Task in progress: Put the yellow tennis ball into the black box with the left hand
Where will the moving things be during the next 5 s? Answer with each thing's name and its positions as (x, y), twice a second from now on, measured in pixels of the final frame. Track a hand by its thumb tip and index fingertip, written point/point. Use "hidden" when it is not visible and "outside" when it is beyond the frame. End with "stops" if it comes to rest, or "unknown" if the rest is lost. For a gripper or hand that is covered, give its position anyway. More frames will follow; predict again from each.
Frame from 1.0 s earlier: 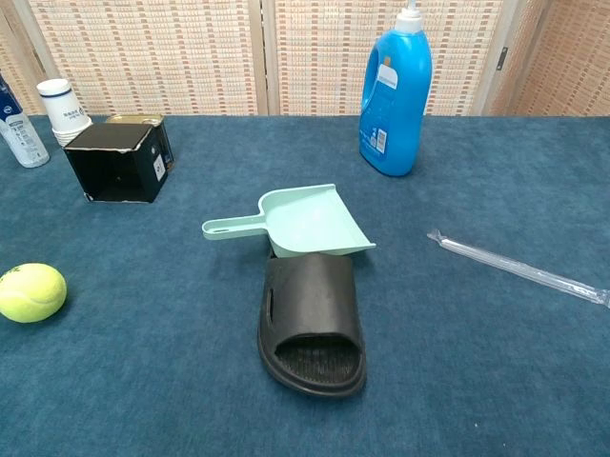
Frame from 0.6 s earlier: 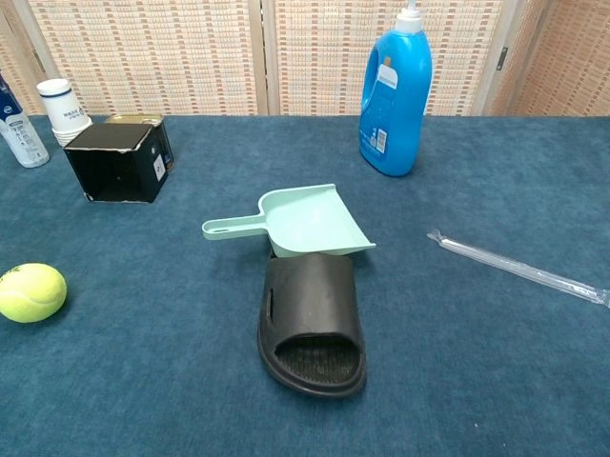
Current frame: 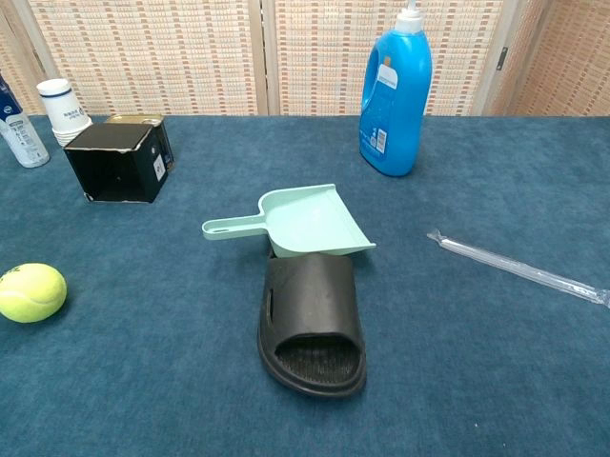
yellow tennis ball: (30, 292) (30, 292) (30, 292) (30, 292) (34, 287) (43, 272) (57, 254) (77, 239) (107, 216) (126, 200) (119, 177)
left robot hand: outside outside outside (11, 350)/(8, 341) (33, 336)/(27, 325) (62, 315)/(54, 308) (72, 296)/(64, 289) (77, 271)/(68, 268) (103, 243)/(94, 241) (139, 226)/(130, 223) (132, 205)/(125, 200)

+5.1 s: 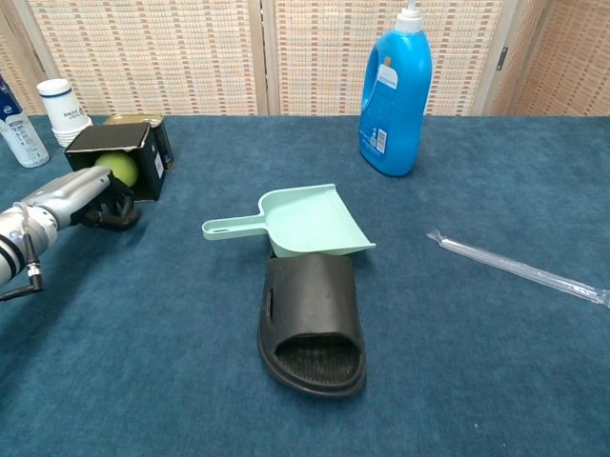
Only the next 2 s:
left robot hand: (129, 200)/(122, 195) (128, 205)/(134, 168) (115, 229)/(129, 179) (22, 262)/(28, 202) outside

